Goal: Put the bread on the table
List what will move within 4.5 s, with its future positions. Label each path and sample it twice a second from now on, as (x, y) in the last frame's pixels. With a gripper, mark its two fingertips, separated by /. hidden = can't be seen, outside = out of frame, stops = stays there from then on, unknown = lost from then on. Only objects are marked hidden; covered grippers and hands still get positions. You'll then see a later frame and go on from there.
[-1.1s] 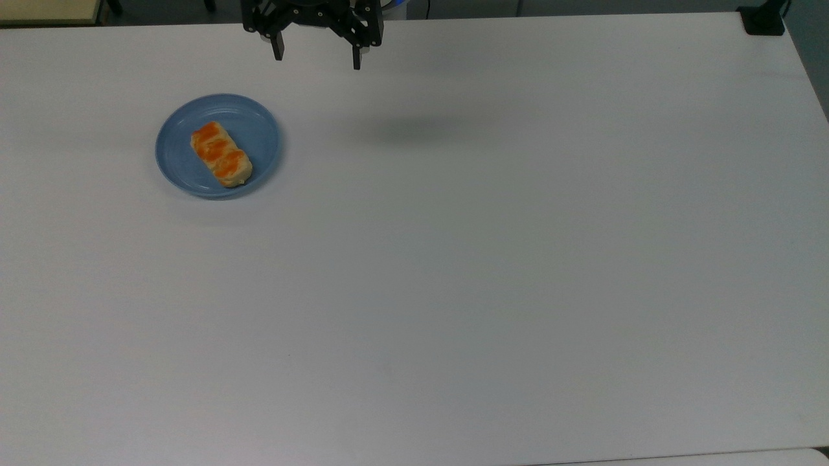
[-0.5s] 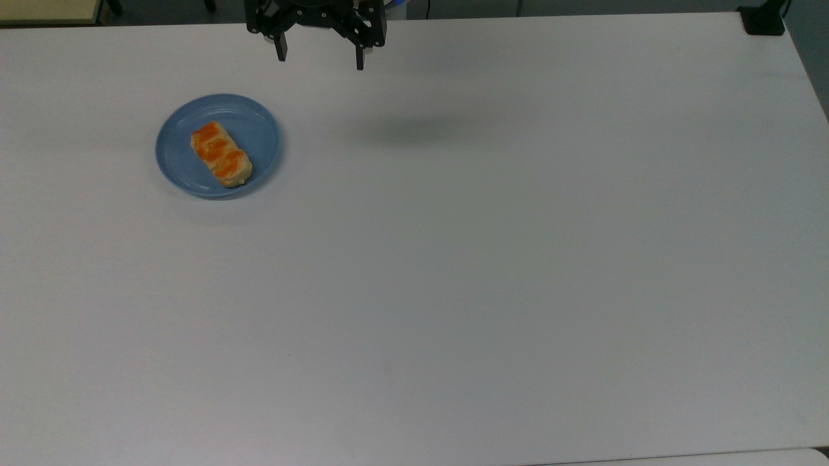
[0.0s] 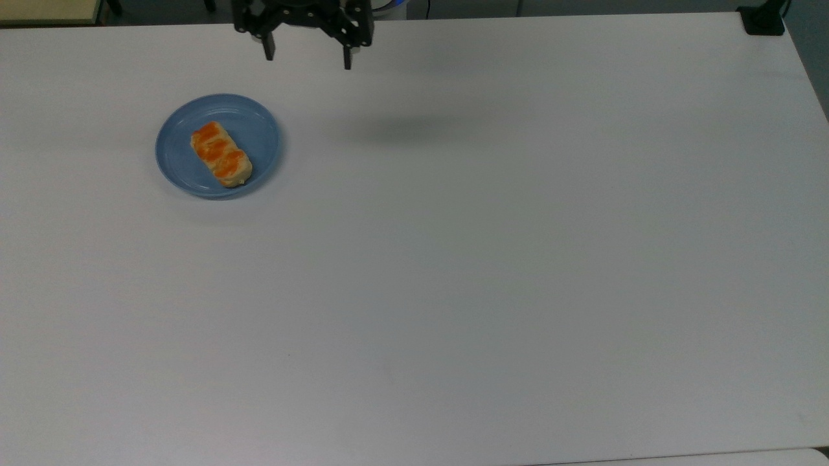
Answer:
golden bread roll: (222, 154) (222, 154) (222, 154) (222, 154) (219, 147) (214, 111) (316, 110) (413, 139) (460, 155) (492, 151)
black two-finger gripper: (269, 60)/(347, 69) (175, 69)/(250, 71) (168, 116)/(236, 106) (195, 154)/(249, 137) (199, 155)/(241, 139) (192, 106)/(227, 96) (295, 101)/(330, 94) (391, 137)/(429, 129) (415, 152)/(465, 144) (386, 116)/(452, 114)

